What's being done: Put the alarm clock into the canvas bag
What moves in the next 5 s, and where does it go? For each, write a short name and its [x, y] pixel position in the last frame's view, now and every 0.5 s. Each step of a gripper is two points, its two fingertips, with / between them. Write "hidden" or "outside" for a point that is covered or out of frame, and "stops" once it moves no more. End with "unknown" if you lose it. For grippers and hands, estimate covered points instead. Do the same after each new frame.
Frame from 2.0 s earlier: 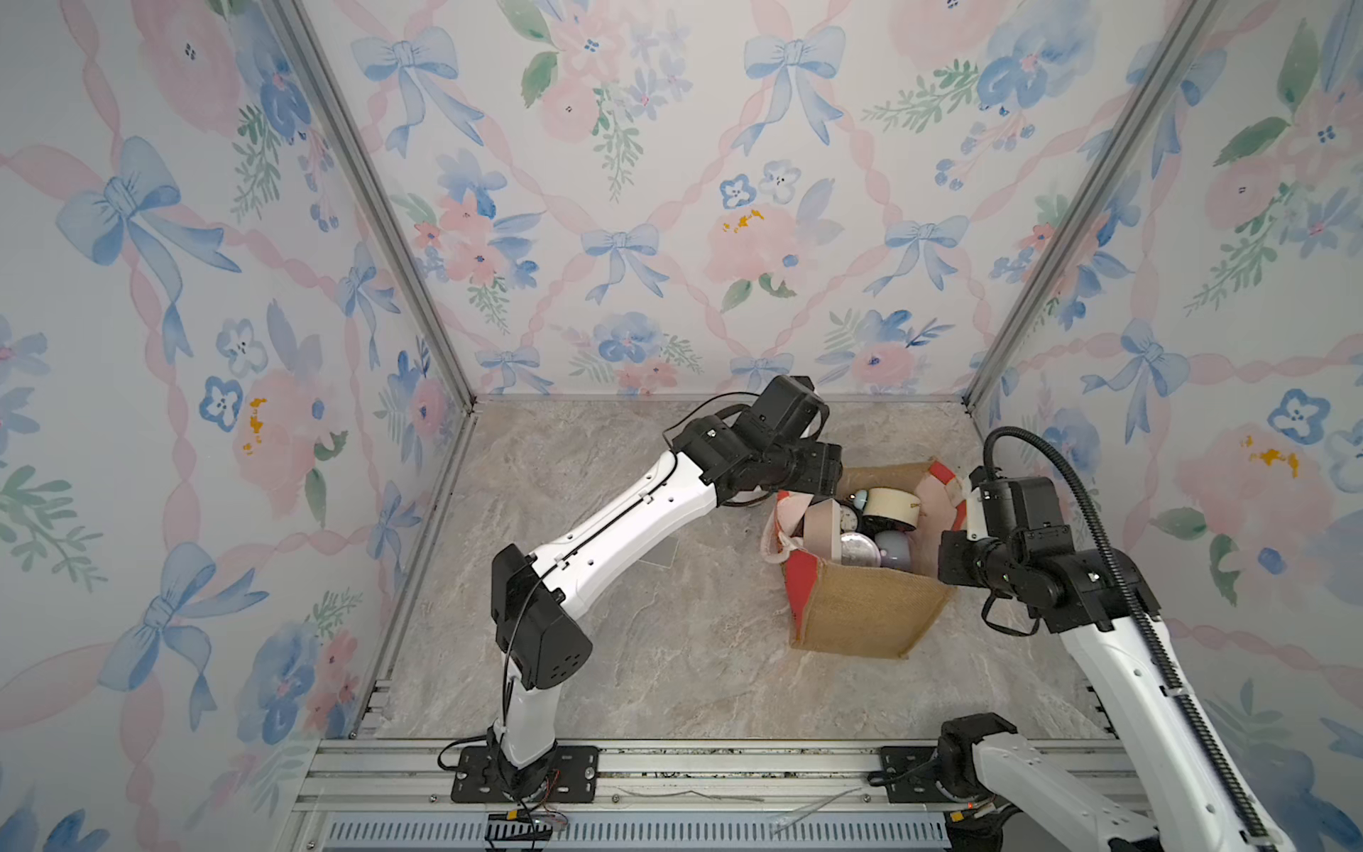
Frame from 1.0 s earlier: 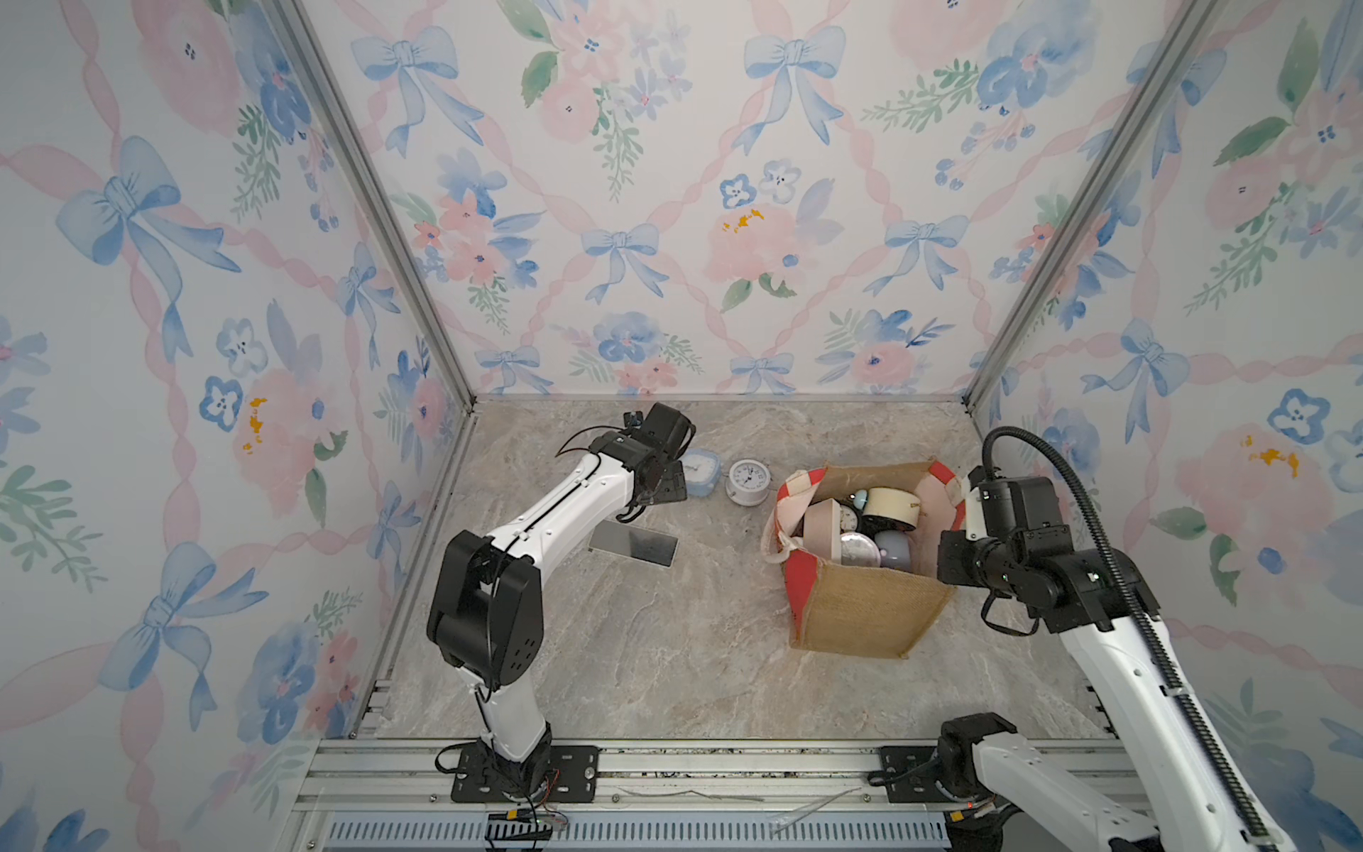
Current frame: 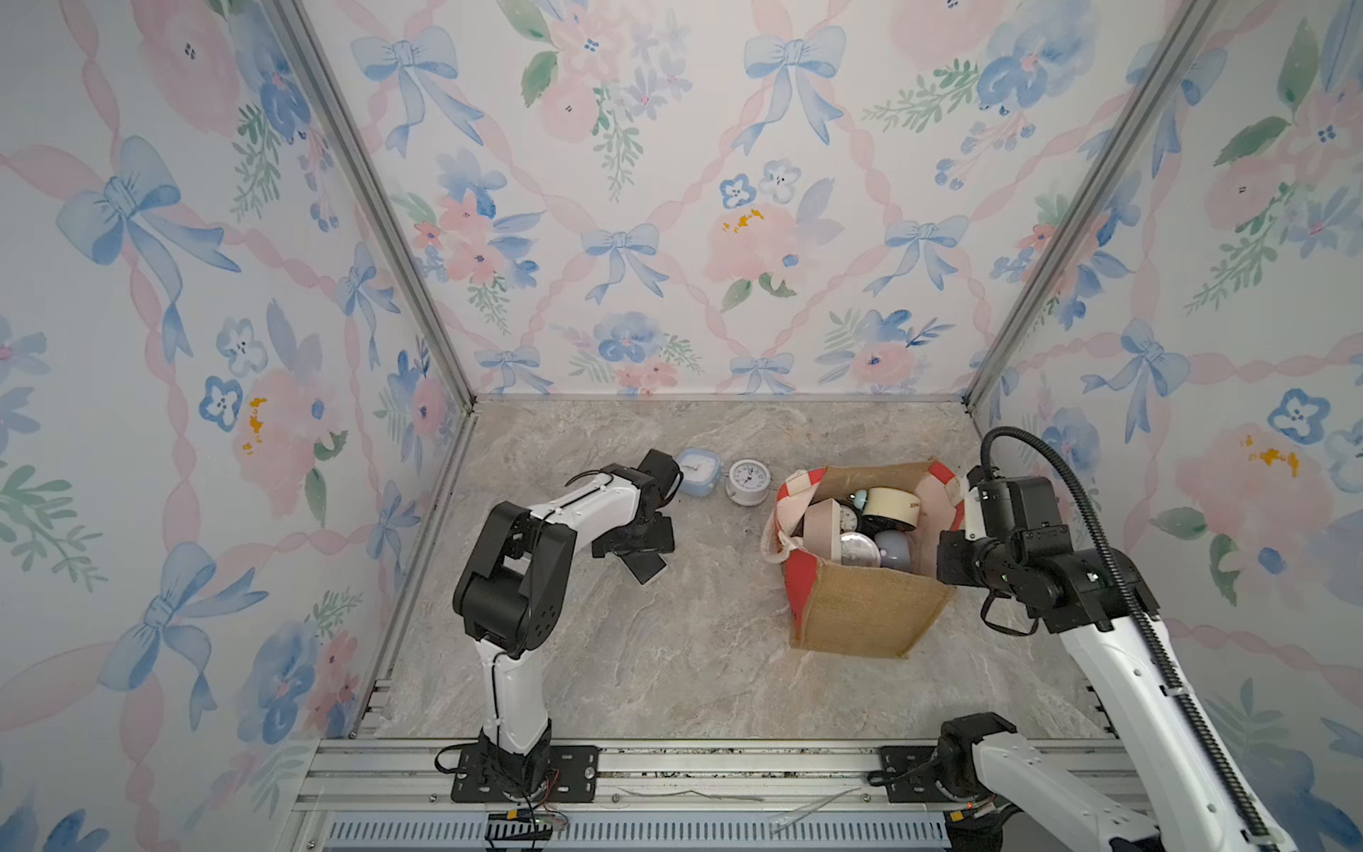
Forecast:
rectangular mirror-faced digital clock: [633, 552] [633, 556] [635, 554] [636, 546] [655, 520] [713, 464] [795, 450] [874, 486] [902, 519] [903, 533] [903, 535]
robot's left gripper: [606, 553]/[656, 549] [616, 562]/[656, 557] [623, 557]/[656, 551] [626, 551]/[655, 546] [642, 521]/[671, 516] [694, 474]/[725, 472] [781, 458]/[814, 463] [860, 497]/[894, 506] [880, 537]/[914, 546] [876, 551]/[910, 557] [869, 551]/[914, 560]

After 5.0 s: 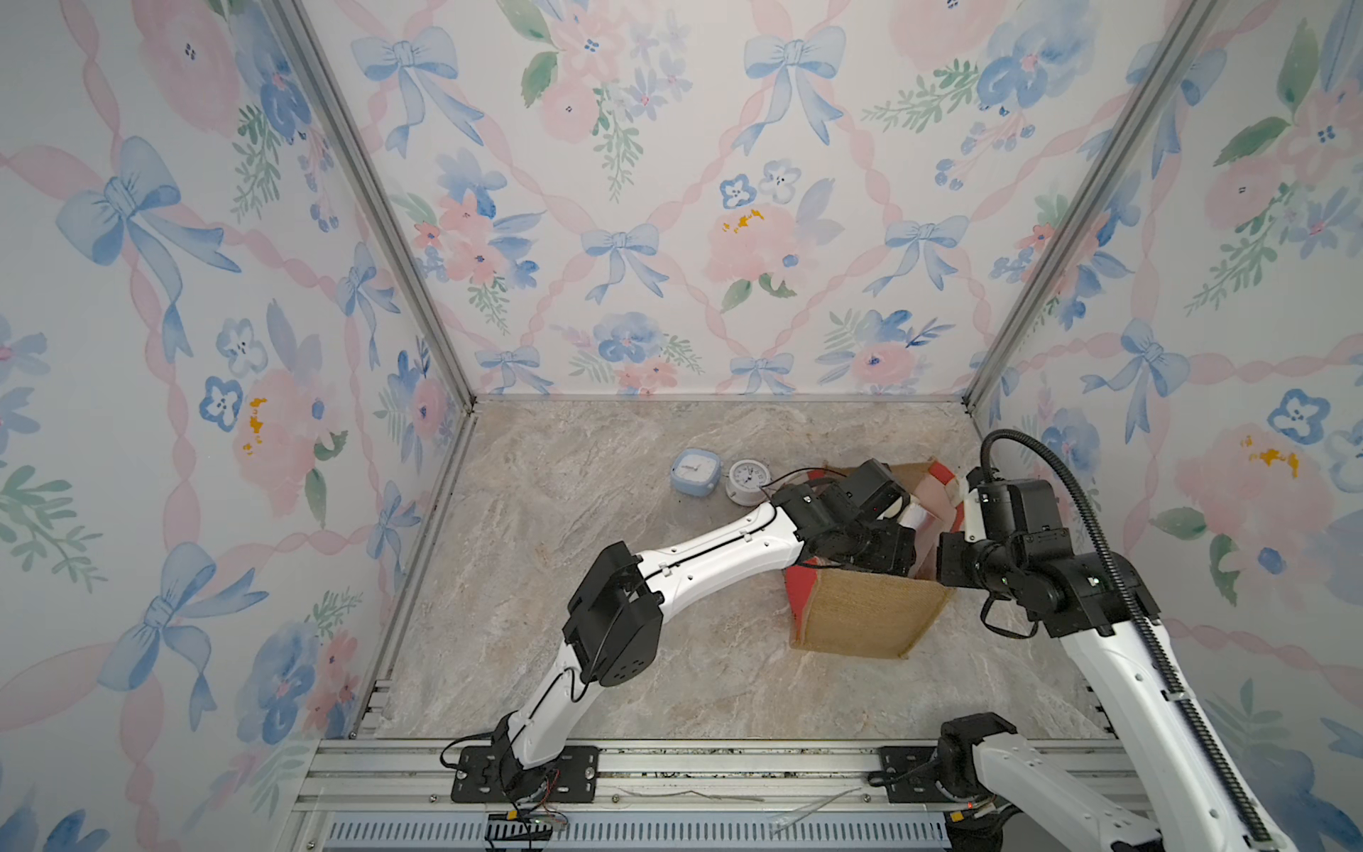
light blue square alarm clock: [694, 473] [694, 473] [694, 473] [694, 473] [694, 473] [694, 473] [694, 473] hidden hidden hidden [713, 424]
robot's left gripper: [869, 552]/[915, 560] [852, 504]/[895, 512] [764, 456]/[806, 460] [690, 449]/[740, 454] [668, 458]/[714, 464] [673, 470]/[716, 476] [673, 477]/[715, 484] [674, 478]/[715, 486] [677, 473]/[716, 482] [675, 470]/[714, 480] [687, 433]/[728, 446]

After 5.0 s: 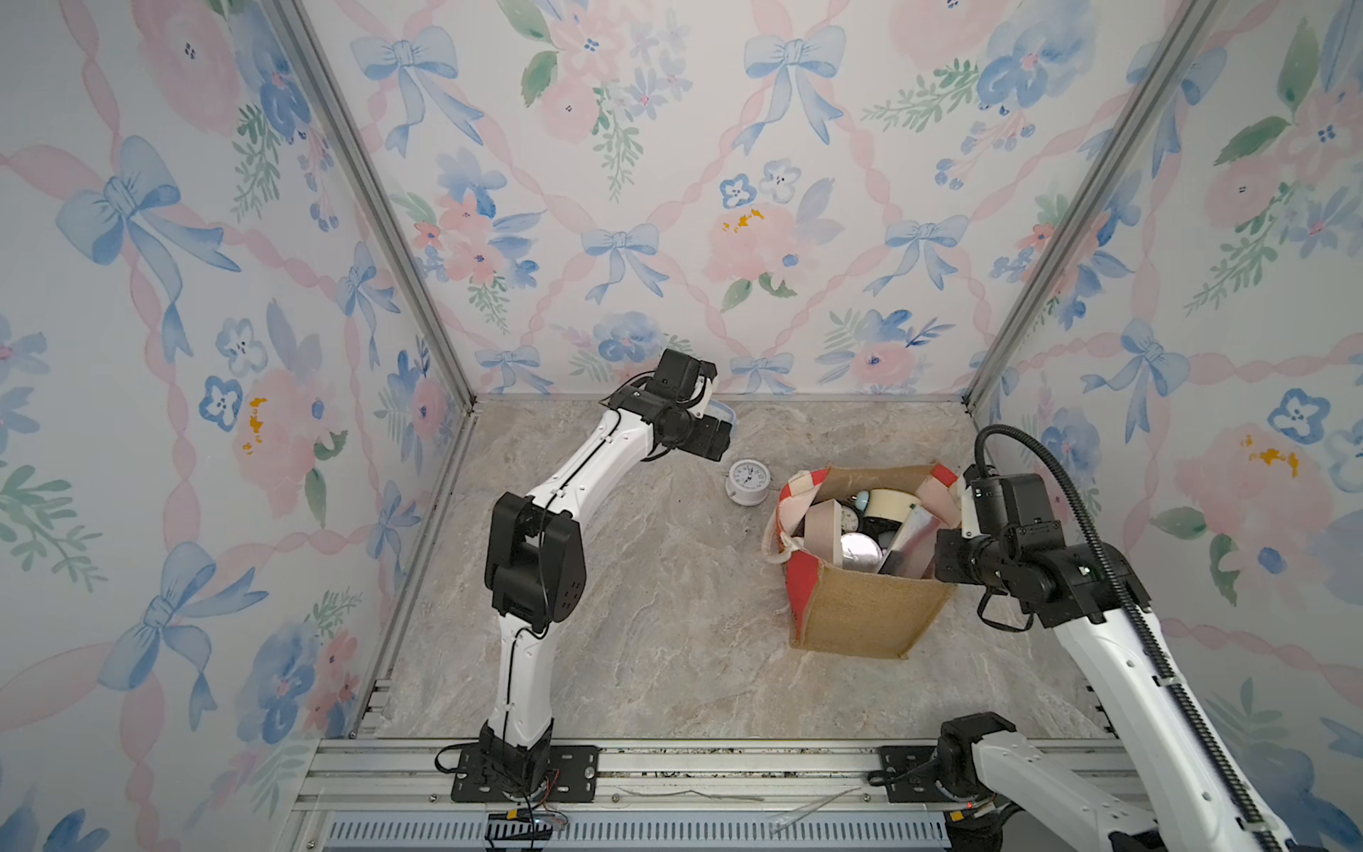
light blue square alarm clock: [713, 424] [769, 426] [833, 452] [865, 496] [869, 524] stops
robot's left gripper: [686, 433]/[728, 446] [734, 427]/[778, 449] [791, 455]/[837, 488] [825, 497]/[869, 532] [832, 516]/[874, 551] [834, 511]/[880, 548] [836, 498]/[883, 536] [761, 429]/[814, 450] [724, 452]/[772, 463] [725, 466]/[770, 477] [727, 473]/[767, 483]

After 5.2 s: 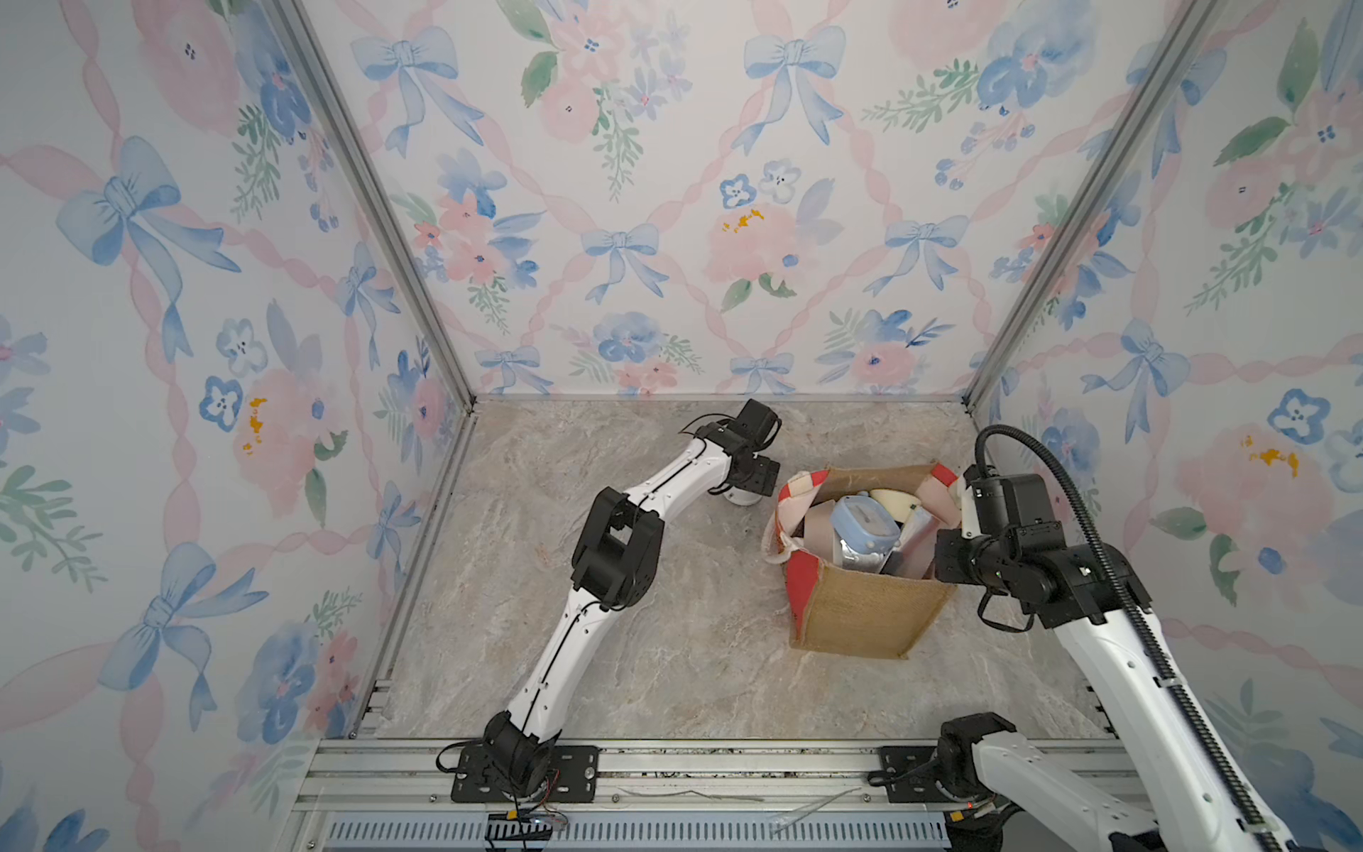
white round alarm clock: [747, 481] [738, 474] [728, 467] [751, 450] [802, 457] [863, 507] [912, 551] hidden hidden [899, 564] [899, 564]
robot's left gripper: [724, 473]/[767, 484] [716, 482]/[751, 491] [703, 476]/[740, 485] [706, 426]/[749, 435] [793, 449]/[836, 469] [863, 498]/[904, 526] [893, 554]/[928, 587] [885, 551]/[916, 590] [867, 544]/[903, 586] [829, 471]/[876, 503] [766, 482]/[801, 498]
robot's right gripper: [946, 545]/[948, 545] [946, 545]/[948, 545] [946, 545]/[948, 545] [946, 545]/[948, 545] [946, 543]/[962, 545] [958, 551]/[959, 551] [962, 554]/[963, 554] [963, 554]/[964, 554] [963, 552]/[964, 552] [954, 534]/[979, 539] [953, 519]/[990, 529]

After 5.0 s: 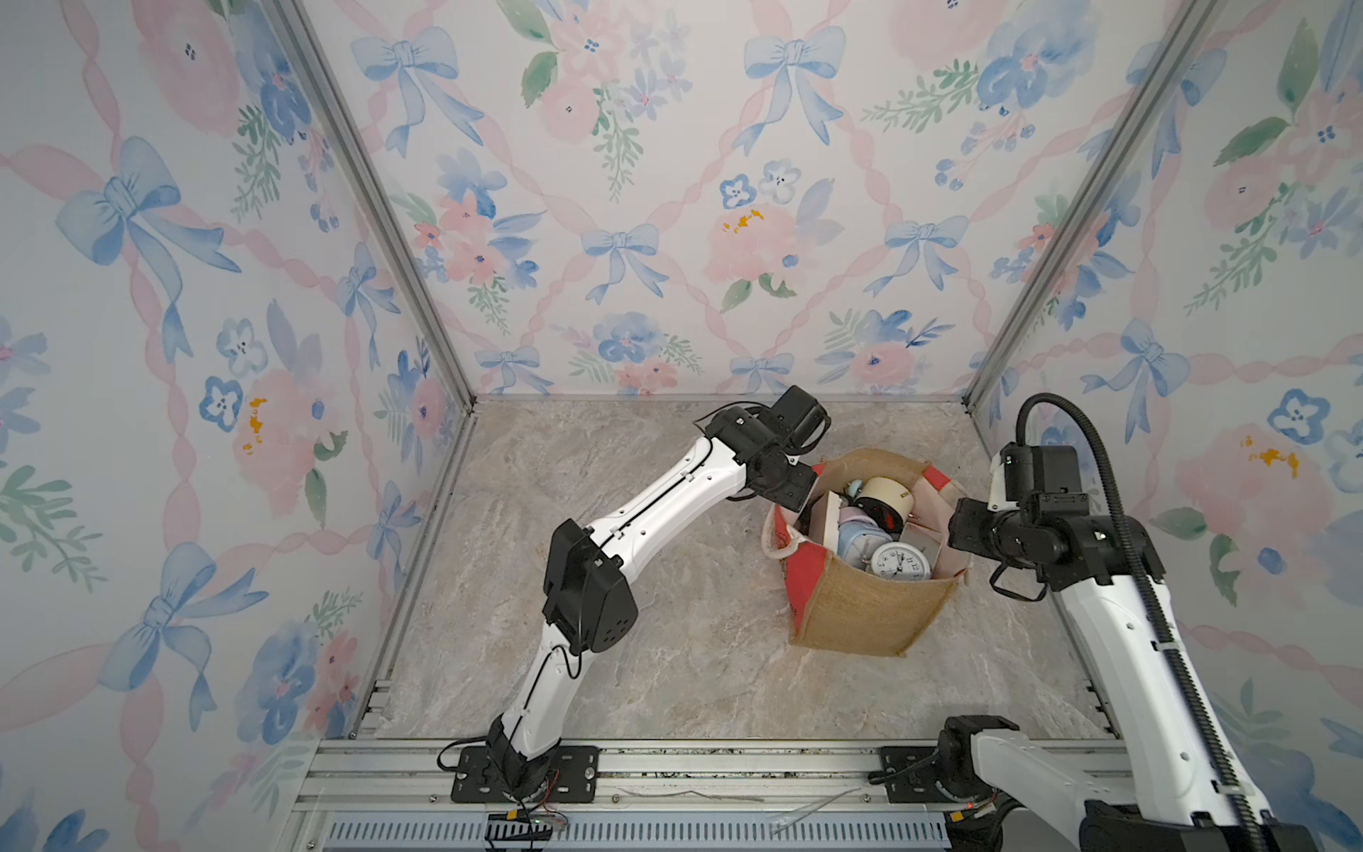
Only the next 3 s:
rectangular mirror-faced digital clock: [920, 545] [920, 545] [830, 530] [758, 518] stops
light blue square alarm clock: [863, 543] [863, 543] [775, 531] [705, 522] stops
white round alarm clock: [899, 564] [899, 564] [808, 548] [735, 535] stops
tan canvas bag with red sides: [869, 552] [869, 552] [780, 536] [709, 524] stops
robot's left gripper: [766, 482]/[801, 498] [792, 498]/[794, 498] [722, 489]/[724, 489] [647, 481]/[651, 481] [580, 445]/[625, 443] [491, 526]/[543, 508] [510, 533]/[562, 522]
robot's right gripper: [953, 519]/[990, 529] [965, 517]/[967, 517] [867, 493]/[867, 493] [804, 483]/[804, 483] [840, 442]/[880, 448] [913, 509]/[967, 523] [891, 509]/[942, 517]

